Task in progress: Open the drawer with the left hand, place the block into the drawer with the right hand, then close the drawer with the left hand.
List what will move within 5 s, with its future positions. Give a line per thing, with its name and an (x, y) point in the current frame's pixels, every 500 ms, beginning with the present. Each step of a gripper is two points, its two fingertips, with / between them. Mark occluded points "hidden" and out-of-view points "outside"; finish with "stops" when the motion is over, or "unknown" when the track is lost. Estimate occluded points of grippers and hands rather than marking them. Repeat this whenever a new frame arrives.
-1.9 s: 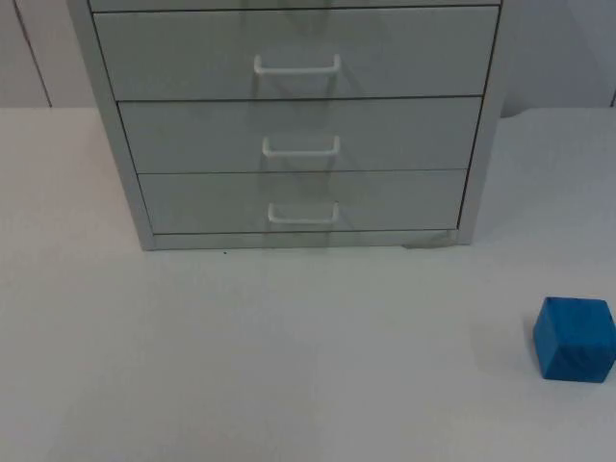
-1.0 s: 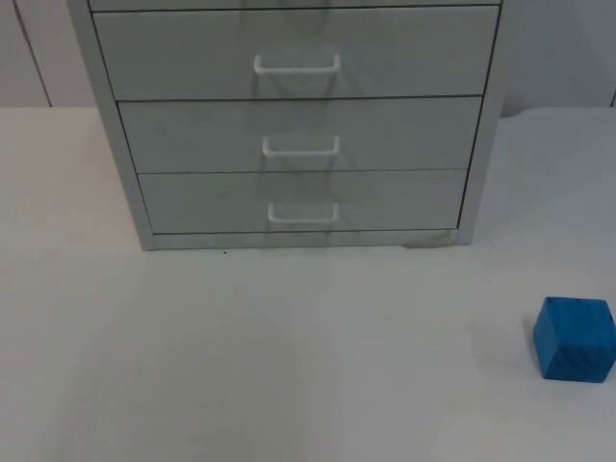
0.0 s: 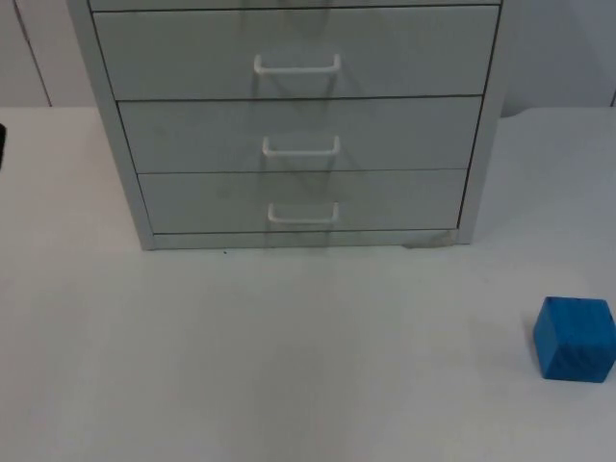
grey drawer with white handle: (303, 201) (303, 201) (303, 201) (303, 201) (303, 201) (303, 201) (303, 202) (303, 204) (303, 218) (303, 236) (302, 253)
robot's left gripper: outside (90, 203)/(165, 246) (209, 231)/(234, 336) (262, 243)/(254, 337) (302, 256)/(296, 330) (305, 216)/(313, 283) (313, 227)/(314, 283) (310, 239)/(310, 243) (302, 337)/(302, 342) (302, 389)/(302, 394) (304, 337)/(300, 441)

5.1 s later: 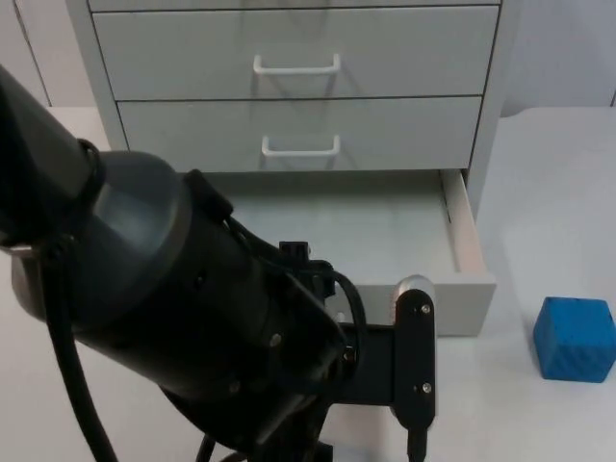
blue block: (575, 339) (575, 339) (575, 339) (575, 339) (575, 339) (575, 339) (575, 339) (575, 339) (575, 339) (582, 337) (611, 214)
robot's left gripper: (305, 334)/(301, 439) (299, 337)/(297, 455) (276, 228)/(314, 356) (63, 152)/(152, 225) outside outside outside stops
robot's right gripper: outside outside outside outside outside outside outside (585, 295)/outside (539, 346)/outside (563, 346)/(614, 344) (614, 217)/outside

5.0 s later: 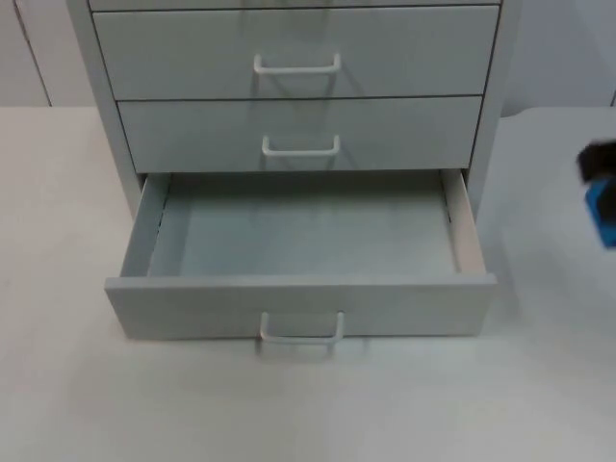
blue block: (613, 206) hidden (526, 197) (468, 205) (386, 219) (380, 251) stops
robot's right gripper: outside outside (558, 171)/outside (404, 193)/(457, 188) (359, 220)/(407, 214) (356, 264)/(402, 260) (343, 264)/(406, 259) (351, 171)/(423, 171) (432, 227)/(509, 221) (490, 212)/(572, 203) outside

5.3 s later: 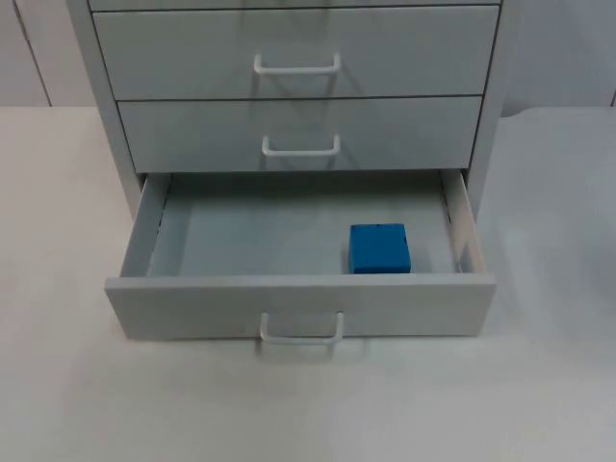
grey drawer with white handle: (302, 257) (302, 257) (302, 257) (302, 257) (302, 257) (302, 257) (302, 257) (302, 255) (302, 249) (302, 242) (303, 228)
blue block: (379, 251) (379, 251) (379, 251) (379, 251) (379, 251) (379, 251) (379, 251) (379, 248) (378, 240) (377, 234) hidden
robot's left gripper: outside outside outside outside (139, 262)/(139, 262) (245, 292)/(245, 292) (262, 321)/(262, 321) (273, 329)/(273, 329) (278, 320)/(278, 320) (303, 280)/(303, 280) (280, 244)/(280, 244)

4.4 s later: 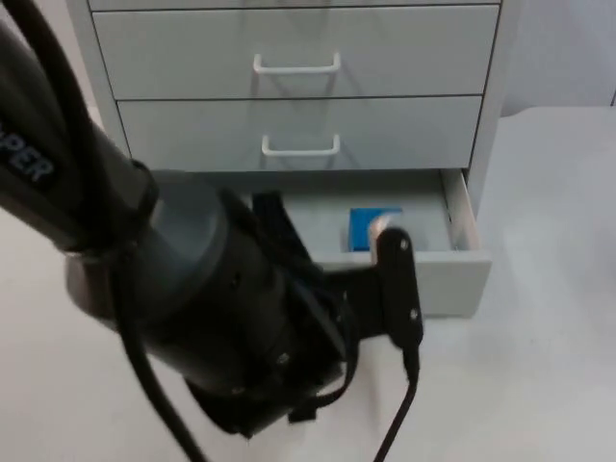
grey drawer with white handle: (302, 244) (303, 231) (303, 217) (303, 203) stops
robot's left gripper: (293, 297)/(293, 297) (285, 253)/(285, 253) (281, 191)/(281, 191) (284, 192)/(284, 192) (269, 197)/(269, 197) (289, 229)/(289, 229) (280, 155)/(280, 155) outside outside outside outside

